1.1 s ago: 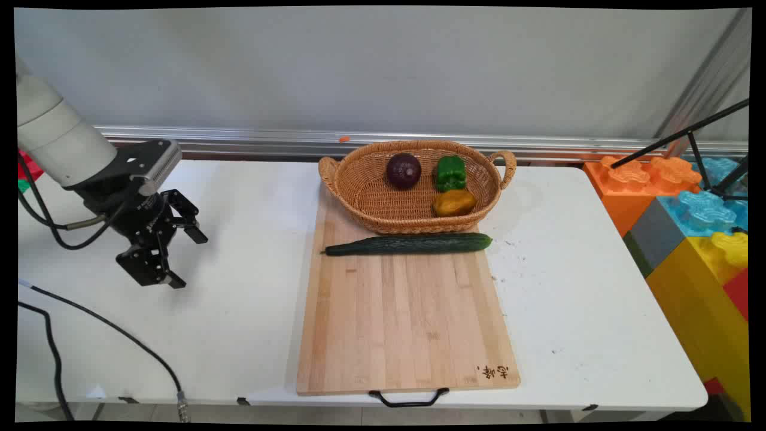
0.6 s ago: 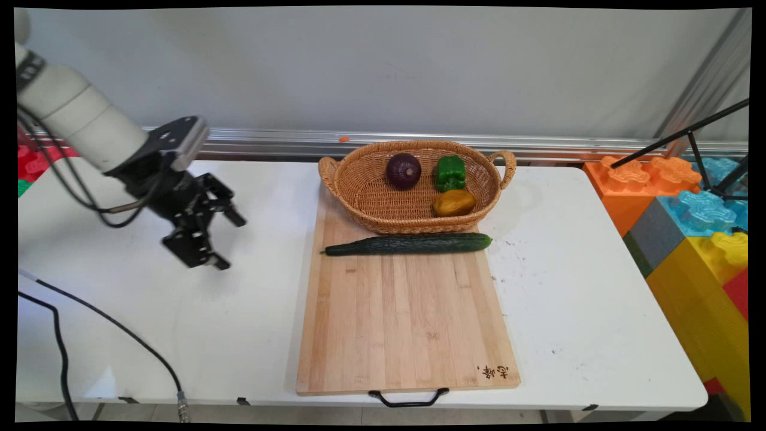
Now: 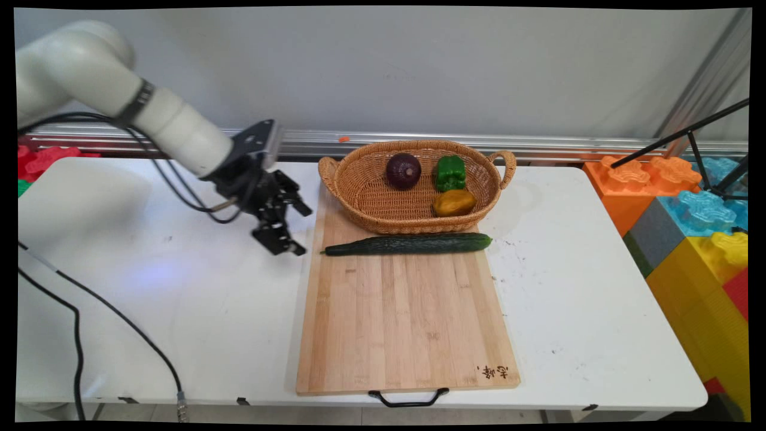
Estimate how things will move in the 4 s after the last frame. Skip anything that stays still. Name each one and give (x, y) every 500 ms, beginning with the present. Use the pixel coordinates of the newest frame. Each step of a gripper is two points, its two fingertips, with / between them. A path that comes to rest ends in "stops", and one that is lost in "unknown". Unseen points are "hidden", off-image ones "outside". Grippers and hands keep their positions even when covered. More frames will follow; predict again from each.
green cucumber: (409, 244) (409, 244) (409, 244) (410, 244) (415, 242) (424, 234) (444, 178) (450, 169) (449, 178)
black robot gripper: (303, 251)/(310, 213) (334, 254)/(339, 216) (352, 257)/(353, 225) (362, 257)/(362, 236) (367, 253)/(366, 240) (369, 245)/(368, 233) (387, 194)/(386, 182) (395, 181)/(394, 169) (398, 184)/(398, 172)

